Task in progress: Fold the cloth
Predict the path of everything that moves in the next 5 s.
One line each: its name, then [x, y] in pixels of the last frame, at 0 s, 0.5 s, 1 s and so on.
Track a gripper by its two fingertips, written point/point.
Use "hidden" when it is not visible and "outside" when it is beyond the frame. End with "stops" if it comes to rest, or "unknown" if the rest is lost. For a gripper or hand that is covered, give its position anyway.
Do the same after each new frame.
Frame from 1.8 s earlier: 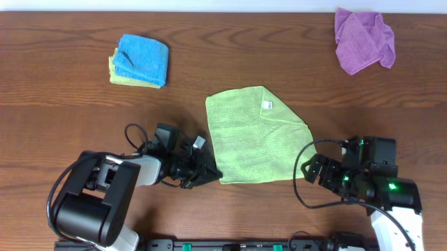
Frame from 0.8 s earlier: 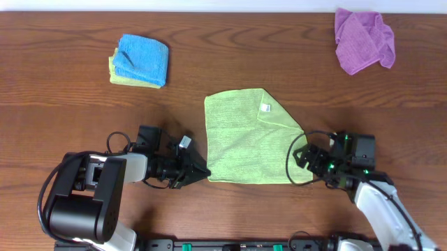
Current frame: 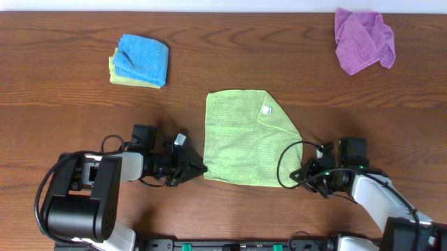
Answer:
green cloth: [249, 140] [254, 130] [253, 130] [252, 130] [252, 130] [252, 129] [254, 127] [254, 121] [255, 94] [250, 62] [249, 47]
robot's left gripper: [206, 170]/[206, 170] [206, 134]/[206, 134] [203, 145]/[205, 142] [207, 167]/[217, 145] [225, 175]/[239, 154] [234, 174]/[247, 155] [245, 164]/[251, 158] [235, 151]/[235, 151] [224, 88]/[224, 88] [216, 47]/[217, 46] [210, 36]/[210, 36]
robot's right gripper: [292, 176]/[292, 176] [300, 130]/[300, 130] [295, 128]/[295, 128] [295, 128]/[295, 128] [293, 129]/[293, 129] [290, 129]/[290, 129] [289, 129]/[289, 129] [288, 129]/[288, 129] [286, 93]/[286, 93] [287, 43]/[287, 43] [287, 27]/[287, 27]

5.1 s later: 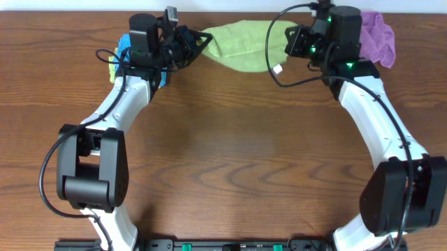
green cloth: [249, 45] [246, 73] [241, 94] [241, 111] [242, 130] [238, 127] [236, 117] [235, 112] [234, 111] [232, 109] [232, 107]
robot's left gripper: [210, 38]/[210, 38] [210, 73]/[210, 73] [206, 115]/[207, 115] [209, 140]/[210, 139] [212, 162]/[212, 162] [208, 157]/[208, 156] [206, 138]/[207, 137] [199, 118]/[200, 118] [193, 108]/[193, 108] [193, 108]/[194, 108] [185, 109]/[193, 103]
robot's right gripper: [286, 34]/[286, 34] [285, 64]/[285, 64] [285, 97]/[285, 97] [281, 122]/[281, 122] [283, 148]/[283, 148] [282, 132]/[282, 132] [285, 110]/[285, 110] [275, 100]/[275, 100] [271, 98]/[271, 98] [272, 102]/[272, 102] [269, 100]/[279, 101]

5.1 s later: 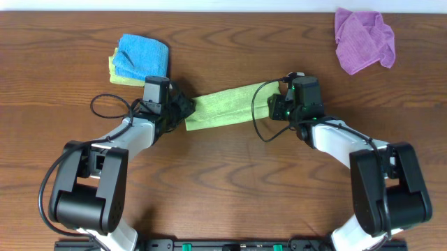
green cloth: [232, 106] [231, 106] [231, 106] [232, 106] [232, 106] [233, 106] [233, 105] [233, 105] [231, 104] [221, 108] [215, 107]
robot's left gripper: [184, 110]/[195, 101] [177, 104]/[194, 92] [189, 97]/[204, 85] [192, 110]/[206, 97] [194, 109]/[207, 98] [194, 107]/[207, 96] [195, 106]/[207, 96] [195, 106]/[207, 96] [196, 106]/[207, 96] [196, 106]/[207, 96] [195, 96]/[205, 87]
robot's right gripper: [268, 100]/[281, 101] [266, 94]/[286, 97] [273, 96]/[294, 102] [274, 104]/[294, 115] [271, 109]/[289, 120] [271, 105]/[286, 116] [270, 96]/[282, 106] [275, 98]/[275, 98] [267, 91]/[267, 91] [240, 100]/[240, 100] [231, 93]/[231, 93]

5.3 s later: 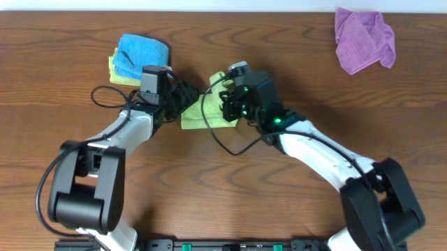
green cloth: [212, 106] [206, 107] [201, 109] [197, 110] [196, 110] [196, 111] [196, 112] [196, 112] [196, 112] [196, 112] [199, 109]
robot's left gripper: [187, 99]/[199, 90] [158, 93]/[171, 82] [147, 99]/[160, 87] [145, 100]/[158, 88] [145, 100]/[158, 88] [138, 107]/[155, 87] [149, 119]/[165, 98] [153, 137]/[173, 119] [158, 147]/[171, 130] [168, 138]/[178, 119] [180, 123]/[191, 105]
robot's right gripper: [218, 95]/[218, 95] [202, 100]/[202, 100] [190, 107]/[190, 107] [185, 103]/[185, 103] [170, 112]/[183, 104] [238, 89]/[267, 86] [298, 144]/[331, 137] [304, 154]/[340, 147] stops

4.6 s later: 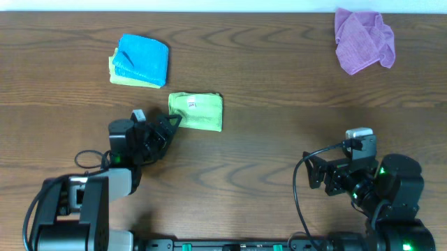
green cloth: [196, 112] [200, 109] [203, 107] [196, 71] [164, 37] [156, 40] [153, 50] [144, 57] stops
robot's left gripper: [171, 135]/[180, 117] [182, 120]/[193, 103] [190, 110]/[190, 110] [185, 65]/[186, 65] [151, 27]/[151, 26] [150, 35]/[150, 34] [135, 52]/[136, 51] [117, 67]/[134, 54] [94, 80]/[116, 61] [93, 79]/[119, 61] [109, 95]/[134, 77]

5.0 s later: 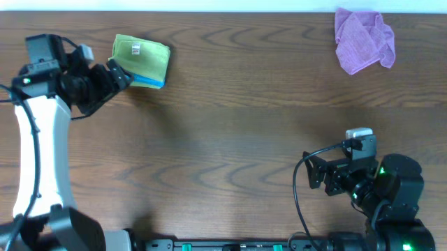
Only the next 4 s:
robot's left gripper: [109, 95]/[134, 77] [104, 125]/[136, 116] [106, 160]/[141, 156] stops
robot's right gripper: [304, 154]/[340, 147] [304, 154]/[340, 147] [304, 154]/[340, 147] [304, 154]/[340, 147] [304, 154]/[340, 147] [313, 164]/[351, 161] [312, 169]/[347, 169] [314, 170]/[351, 171] [315, 170]/[351, 171]

